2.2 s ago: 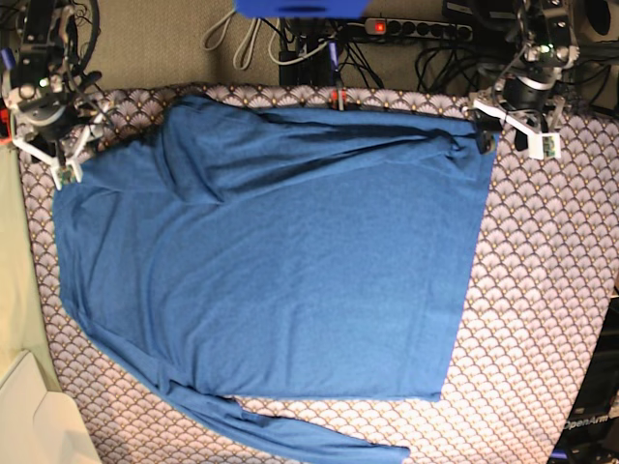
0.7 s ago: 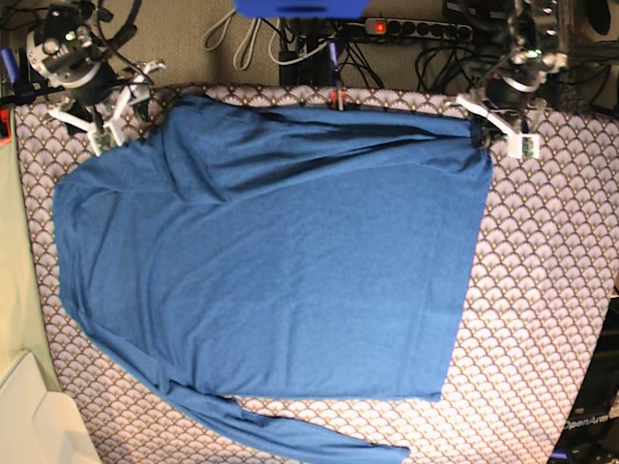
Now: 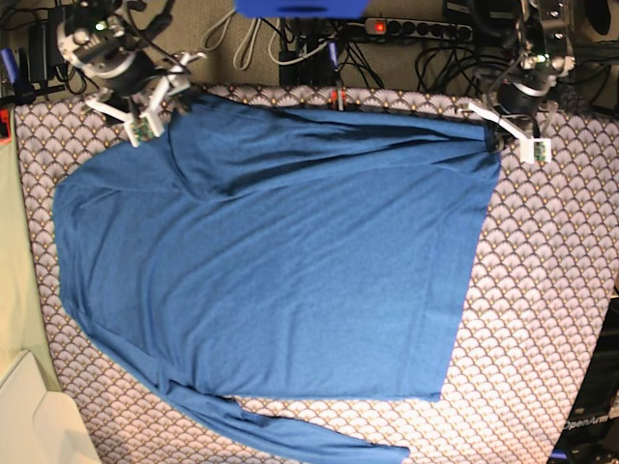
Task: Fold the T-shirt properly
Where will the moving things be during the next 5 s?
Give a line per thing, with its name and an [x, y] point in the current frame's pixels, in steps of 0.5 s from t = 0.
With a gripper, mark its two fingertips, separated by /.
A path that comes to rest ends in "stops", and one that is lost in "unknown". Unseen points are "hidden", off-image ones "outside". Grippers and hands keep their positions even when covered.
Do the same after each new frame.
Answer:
blue long-sleeved T-shirt: [275, 259] [275, 259] [275, 259] [275, 260] [274, 258] [274, 253] [275, 253] [272, 282] [269, 295] stops
robot's left gripper: [489, 150]/[487, 150] [489, 151]/[487, 151] [489, 150]/[487, 150] [489, 149]/[487, 149] [490, 144]/[489, 144] [508, 129]/[507, 129] [509, 140]/[507, 140] [514, 201]/[512, 201] [511, 226]/[509, 226] [507, 239]/[506, 239] [490, 248]/[488, 248]
robot's right gripper: [188, 110]/[157, 123] [199, 109]/[168, 123] [205, 102]/[175, 115] [195, 110]/[192, 111] [161, 120]/[158, 121] [151, 100]/[148, 101] [149, 110]/[147, 111] [145, 179]/[143, 180] [153, 219]/[151, 221] [154, 233]/[152, 235] [152, 238]/[150, 240]

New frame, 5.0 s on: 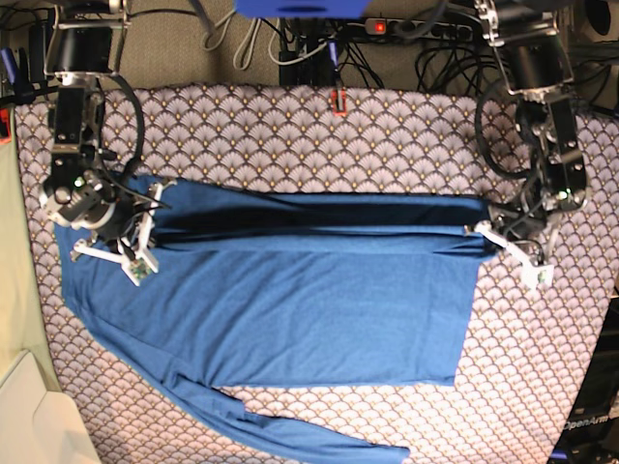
robot's left gripper: [490, 248]/[488, 248] [480, 257]/[478, 257] [505, 258]/[460, 257] [500, 227]/[446, 224] [487, 221]/[434, 221] [487, 219]/[433, 218] [482, 219]/[443, 220] [474, 223]/[459, 224] [469, 222]/[464, 223] [470, 212]/[467, 212] [475, 201]/[471, 201]
robot's right gripper: [152, 238]/[150, 240] [151, 238]/[149, 239] [147, 228]/[120, 248] [132, 211]/[104, 230] [114, 211]/[85, 227] [99, 195]/[69, 209] [106, 177]/[77, 192] [109, 177]/[81, 191] [101, 189]/[94, 192] [92, 199]/[90, 200] [90, 188]/[88, 189]

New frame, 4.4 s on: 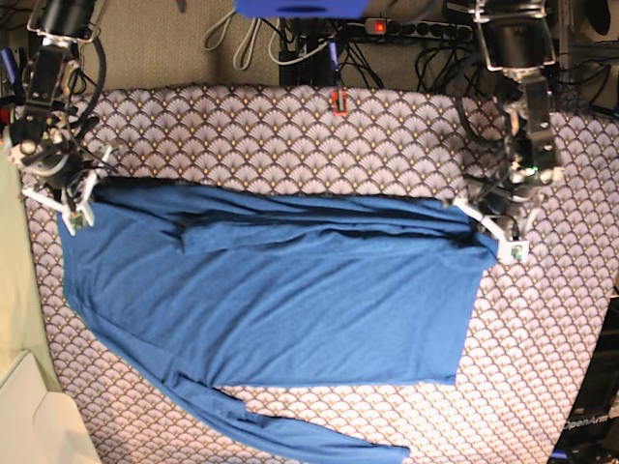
blue long-sleeved T-shirt: [268, 295] [270, 289] [271, 280] [272, 263] [274, 246] [277, 237] [279, 233] [279, 231] stops
robot's left gripper: [470, 218]/[466, 218] [473, 202]/[470, 202] [483, 186]/[480, 186] [494, 175]/[491, 174] [496, 155]/[492, 154] [507, 143]/[504, 143] [507, 138]/[504, 137] [507, 136]/[504, 135] [528, 138]/[499, 130] [525, 163]/[494, 153] [561, 214]/[531, 216]
robot's right gripper: [94, 195]/[92, 196] [91, 185]/[89, 186] [82, 179]/[80, 179] [68, 156]/[67, 157] [83, 127]/[82, 128] [76, 128]/[74, 129] [76, 122]/[74, 123] [77, 122]/[75, 123] [84, 122]/[61, 133] [58, 157]/[34, 164] [97, 240]/[73, 250]

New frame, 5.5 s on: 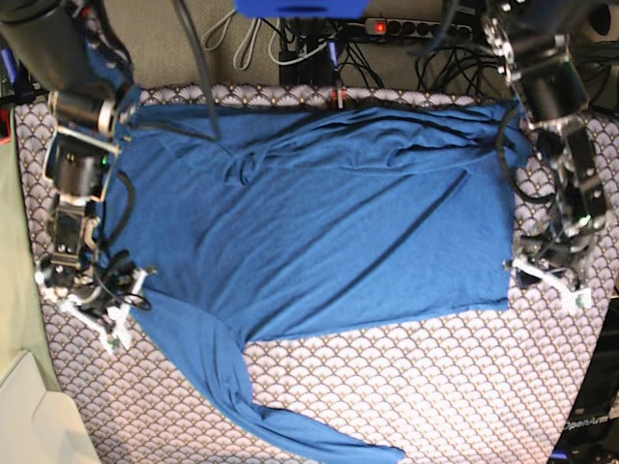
blue long-sleeved T-shirt: [281, 228] [281, 228] [281, 228] [281, 228] [281, 228] [281, 228] [281, 228] [281, 228] [283, 224] [281, 217] [275, 210]
robot's left gripper: [545, 278]/[518, 285] [517, 293]/[489, 296] [517, 293]/[489, 297] [517, 294]/[489, 297] [518, 296]/[490, 300] [514, 292]/[489, 299] [496, 295]/[494, 296] [492, 312]/[491, 312] [492, 295]/[491, 295] [515, 269]/[513, 269] [517, 272]/[516, 272]
robot's right gripper: [143, 298]/[123, 306] [151, 302]/[131, 308] [153, 297]/[133, 303] [146, 302]/[127, 307] [138, 296]/[117, 300] [142, 291]/[120, 295] [142, 292]/[120, 295] [146, 295]/[125, 299] [129, 294]/[128, 294] [110, 279]/[108, 280] [93, 274]/[91, 274]

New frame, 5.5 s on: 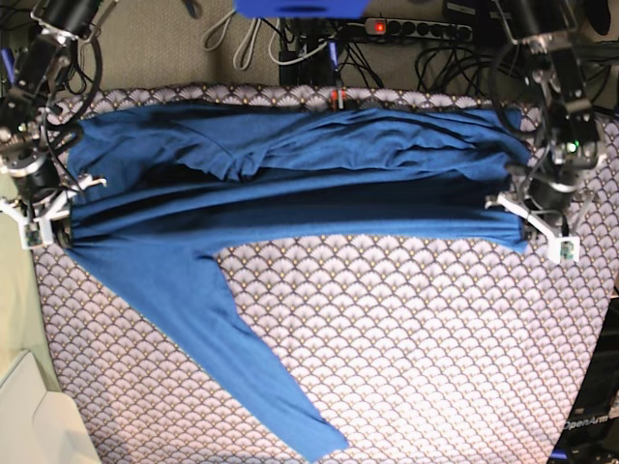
blue long-sleeved T-shirt: [269, 203] [264, 198] [261, 194] [259, 192] [259, 191] [259, 191] [259, 191] [259, 191] [259, 191] [260, 191] [269, 187]
robot's left gripper: [524, 238]/[522, 238] [518, 203]/[516, 203] [526, 192]/[525, 192] [508, 183]/[506, 183] [516, 176]/[493, 176] [518, 177]/[495, 176] [527, 182]/[488, 181] stops
robot's right gripper: [71, 243]/[69, 244] [76, 203]/[74, 203] [78, 187]/[76, 188] [83, 171]/[81, 171] [72, 186]/[48, 193] [134, 286]/[112, 300] [186, 321]/[166, 328] [188, 328]/[168, 332] [190, 308]/[171, 312] [187, 309]/[186, 309] [204, 294]/[202, 295]

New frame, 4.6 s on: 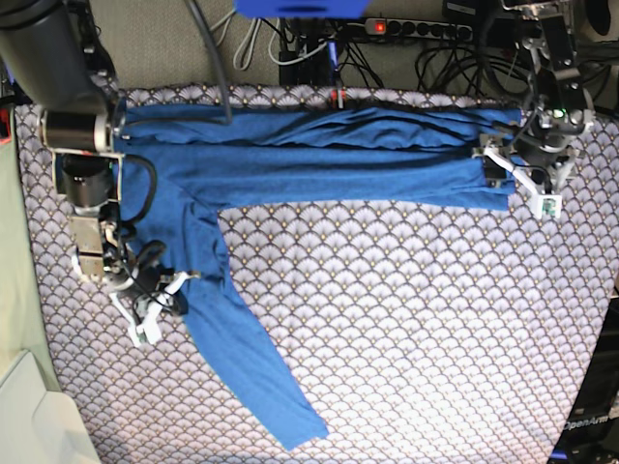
blue long-sleeved T-shirt: [260, 191] [272, 186] [282, 179] [287, 175] stops
robot's left gripper: [527, 184]/[488, 184] [529, 185]/[490, 184] [532, 192]/[492, 190] [533, 192]/[493, 191] [536, 193]/[496, 191] [535, 193]/[496, 191] [539, 204]/[498, 202] [465, 299]/[418, 288] [286, 333]/[247, 310] [267, 329]/[231, 309] [255, 311]/[222, 287]
robot's right gripper: [187, 310]/[186, 310] [218, 284]/[216, 285] [273, 220]/[272, 222] [298, 155]/[296, 157] [331, 128]/[329, 129] [333, 130]/[331, 131] [340, 119]/[321, 141] [227, 169]/[204, 185] [152, 177]/[127, 188] [158, 176]/[133, 185] [163, 181]/[137, 190]

